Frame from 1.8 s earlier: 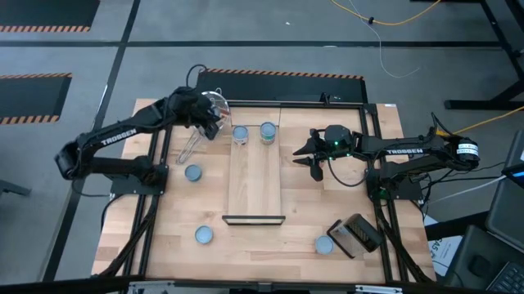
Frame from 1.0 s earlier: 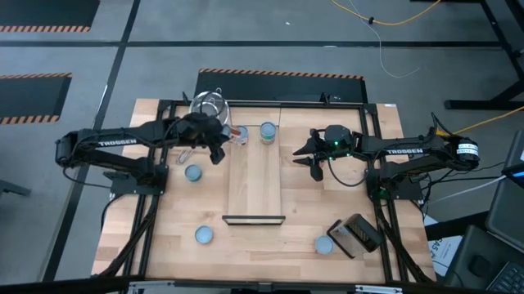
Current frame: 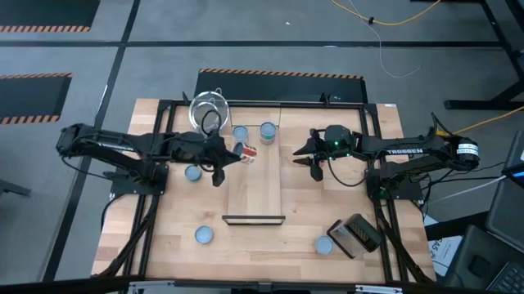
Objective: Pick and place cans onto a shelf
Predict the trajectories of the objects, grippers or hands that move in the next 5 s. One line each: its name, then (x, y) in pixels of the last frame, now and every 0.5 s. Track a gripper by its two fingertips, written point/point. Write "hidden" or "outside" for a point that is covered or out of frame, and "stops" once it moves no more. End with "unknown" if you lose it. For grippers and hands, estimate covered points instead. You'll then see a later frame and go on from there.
red and white can: (245, 153) (257, 158) (261, 167) (256, 176) hidden hidden hidden hidden hidden hidden hidden
robot's left gripper: (241, 158)/(241, 158) (252, 164)/(252, 164) (260, 173)/(260, 173) (256, 183)/(256, 183) (248, 177)/(248, 177) (241, 164)/(241, 164) (241, 161)/(241, 161) (244, 161)/(244, 161) stops

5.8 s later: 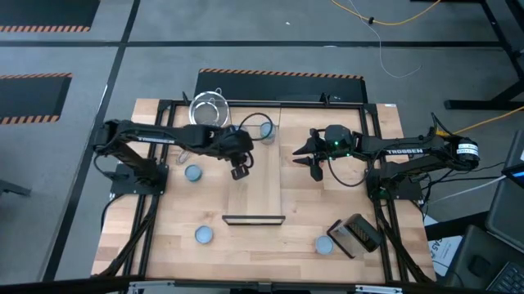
green can with grey lid: (193, 173) (193, 173) (193, 173) hidden hidden hidden (195, 173) (196, 173) hidden hidden (222, 173)
robot's left gripper: (247, 153)/(248, 157) (231, 150)/(232, 155) (218, 165)/(219, 170) (209, 170)/(211, 174) (200, 172)/(202, 175) (195, 173)/(197, 175) (197, 173)/(200, 175) (197, 174)/(200, 177) (197, 176)/(198, 177) (201, 177)/(201, 178) (217, 181)/(217, 181)

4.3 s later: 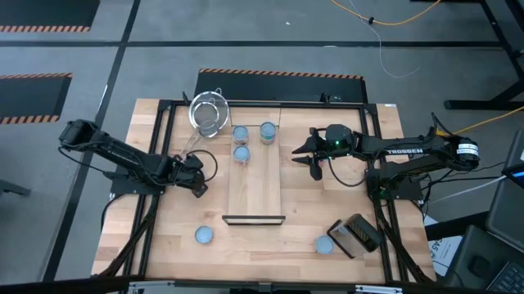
green can with grey lid: hidden hidden (225, 176) (237, 186) (238, 188) (239, 183) (240, 179) stops
robot's left gripper: (198, 176)/(198, 177) (211, 181)/(211, 181) (226, 181)/(226, 181) (234, 197)/(234, 197) (234, 193)/(234, 193) (235, 187)/(235, 187) (237, 186)/(236, 187) (238, 184)/(236, 186) (238, 181)/(236, 184) (231, 169)/(230, 173) (217, 165)/(216, 168)
robot's right gripper: (292, 160)/(292, 153) (292, 160)/(292, 153) (292, 160)/(292, 153) (292, 160)/(292, 153) (292, 159)/(292, 153) (292, 159)/(292, 153) (292, 160)/(292, 153) (292, 160)/(292, 153) (292, 159)/(292, 153) (294, 152)/(294, 146) (314, 161)/(316, 155)

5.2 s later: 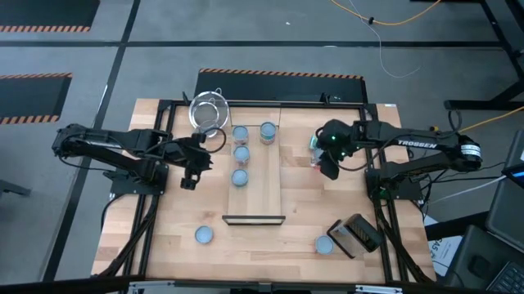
red and green can: (318, 159) (318, 159) (318, 159) (316, 159) (314, 159) (294, 136) (272, 141) (266, 149) (267, 154) stops
robot's left gripper: (213, 164)/(212, 168) (214, 164)/(213, 168) (214, 164)/(213, 168) (215, 164)/(214, 168) (210, 170)/(209, 174) (216, 177)/(215, 181) stops
robot's right gripper: (318, 165)/(320, 159) (318, 162)/(320, 157) (319, 164)/(321, 159) (318, 162)/(319, 161) (314, 161)/(314, 161) (298, 141)/(298, 141) (274, 143)/(274, 143) (269, 155)/(269, 155) (270, 158)/(269, 157) stops

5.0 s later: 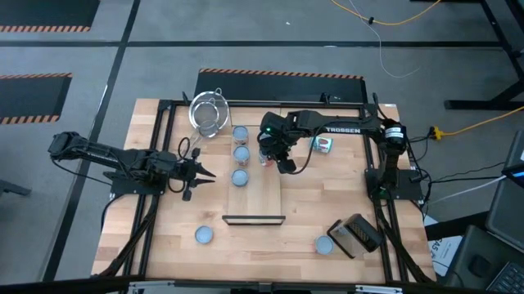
robot's right gripper: (270, 161)/(269, 159) (270, 162)/(269, 157) (276, 155)/(274, 149) (294, 149)/(292, 144) (312, 144)/(312, 139) (327, 149)/(329, 145) (331, 154)/(334, 152) (327, 154)/(330, 152) (327, 157)/(330, 155) (327, 155)/(331, 153) (324, 151)/(327, 149)

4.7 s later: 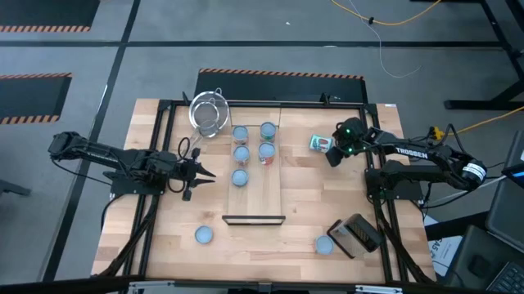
teal and white can: (321, 144) (320, 141) (319, 139) (322, 136) (325, 133) (334, 139) (337, 152) (332, 164) stops
robot's right gripper: (325, 155)/(328, 153) (324, 150)/(327, 148) (324, 146)/(326, 145) (324, 145)/(324, 144) (325, 143)/(325, 143) (345, 145)/(346, 145) (339, 158)/(339, 158) (334, 167)/(334, 166) stops

